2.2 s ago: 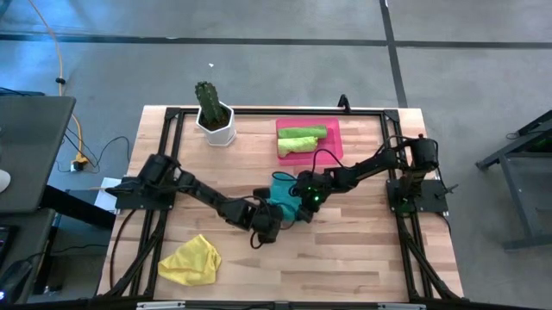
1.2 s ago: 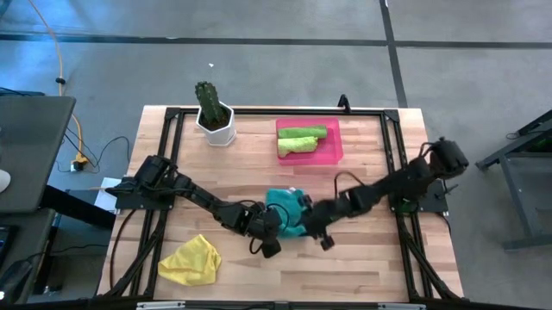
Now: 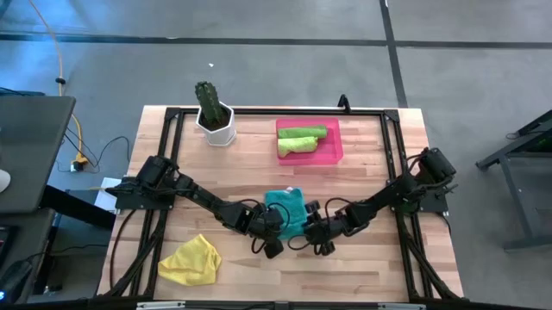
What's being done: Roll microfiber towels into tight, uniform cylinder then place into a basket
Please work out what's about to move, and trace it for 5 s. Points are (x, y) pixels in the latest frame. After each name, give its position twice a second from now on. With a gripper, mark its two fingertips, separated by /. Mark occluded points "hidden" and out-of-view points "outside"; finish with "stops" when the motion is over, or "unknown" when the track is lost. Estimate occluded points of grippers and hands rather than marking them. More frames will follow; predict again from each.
robot's left gripper: (278, 234)/(278, 235) (280, 235)/(281, 236) (280, 237)/(280, 238) (283, 239)/(284, 240) (282, 243)/(282, 244) (281, 229)/(281, 230) (279, 236)/(278, 237) (277, 222)/(274, 233) (276, 233)/(271, 246) (279, 227)/(277, 239) (274, 248)/(274, 249)
robot's right gripper: (305, 234)/(302, 227) (306, 236)/(304, 226) (306, 228)/(306, 227) (309, 239)/(309, 239) (305, 235)/(305, 235) stops

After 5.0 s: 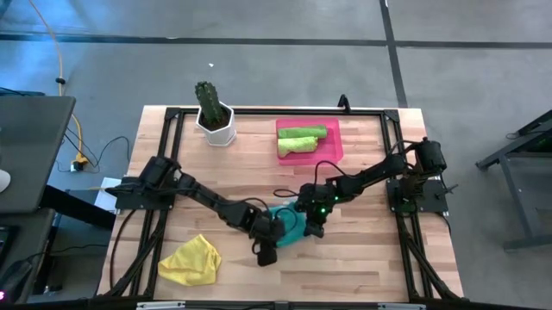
robot's left gripper: (274, 248)/(274, 249) (276, 252)/(276, 252) (269, 238)/(269, 239) (267, 238)/(267, 239) (267, 238)/(267, 239) (267, 239)/(267, 239) stops
robot's right gripper: (305, 236)/(305, 235) (304, 233)/(304, 232) (302, 233)/(302, 232) (302, 234)/(300, 229) (302, 237)/(299, 230) (302, 244)/(299, 237) (302, 241)/(298, 232) (299, 232)/(295, 221) (299, 230)/(298, 227) (302, 231)/(298, 217) (308, 251)/(301, 237)

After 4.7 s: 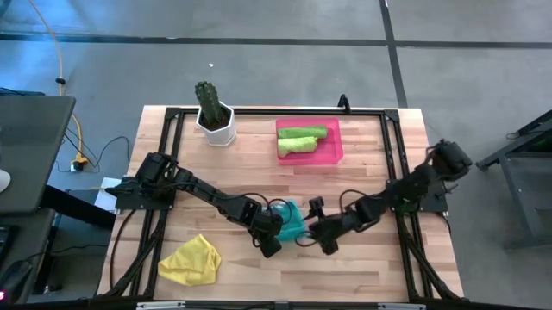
teal microfiber towel: (286, 221) (286, 221) (286, 221) (286, 222) (286, 222) (286, 222) (286, 223) (286, 223) (286, 223) (285, 226) (282, 232)
robot's right gripper: (306, 236)/(302, 221) (305, 252)/(298, 238) (301, 242)/(295, 229) (301, 238)/(296, 224) (304, 246)/(299, 233) (302, 236)/(297, 222) (304, 238)/(300, 226) (304, 246)/(299, 234) (300, 237)/(297, 226) (300, 235)/(299, 232) (298, 243)/(298, 243)

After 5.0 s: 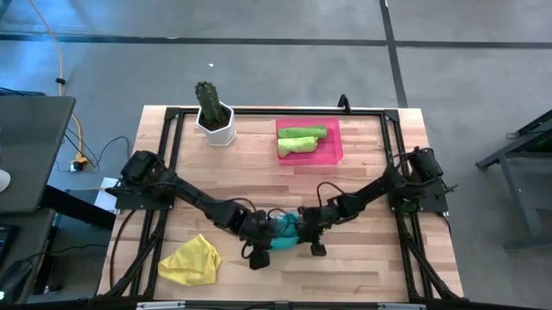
robot's left gripper: (272, 248)/(272, 249) (269, 240)/(269, 241) (261, 243)/(262, 246) (274, 248)/(272, 259) (273, 238)/(272, 248) (271, 238)/(271, 248) (269, 239)/(270, 245) (270, 248)/(270, 249) (271, 247)/(271, 248) (272, 252)/(272, 253) (272, 253)/(272, 255)

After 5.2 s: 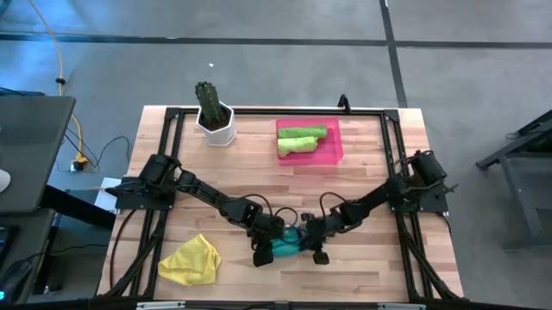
robot's left gripper: (270, 253)/(271, 255) (267, 243)/(267, 246) (265, 236)/(265, 240) (261, 228)/(260, 238) (270, 247)/(267, 257) (275, 235)/(274, 244) (268, 248)/(268, 254) (267, 253)/(267, 254) (269, 249)/(269, 250) stops
robot's right gripper: (303, 250)/(303, 250) (300, 248)/(300, 248) (299, 246)/(299, 246) (300, 248)/(300, 248) (301, 250)/(301, 250) (300, 250)/(300, 250) (300, 251)/(299, 246) (304, 256)/(298, 248) (305, 261)/(301, 254) (302, 254)/(299, 246) (302, 254)/(298, 240)

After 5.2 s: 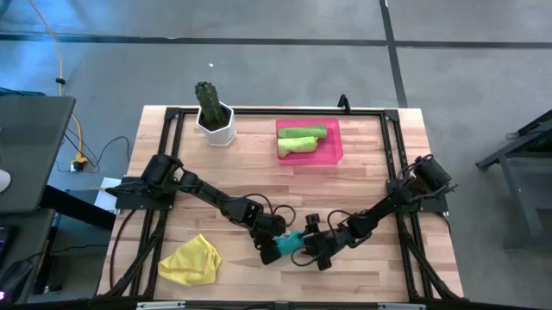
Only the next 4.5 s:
robot's left gripper: (273, 253)/(273, 254) (274, 254)/(274, 256) (273, 249)/(274, 252) (271, 227)/(272, 234) (272, 238)/(270, 247) (282, 245)/(281, 253) (287, 243)/(286, 251) (283, 253)/(282, 261) (286, 248)/(287, 255) (287, 245)/(290, 250)
robot's right gripper: (301, 251)/(298, 237) (304, 242)/(304, 241) (306, 245)/(306, 245) (307, 250)/(307, 250) (306, 251)/(307, 251) (307, 252)/(307, 252) (306, 254)/(306, 253) (307, 260)/(307, 254) (305, 257)/(301, 247) (306, 259)/(302, 249)

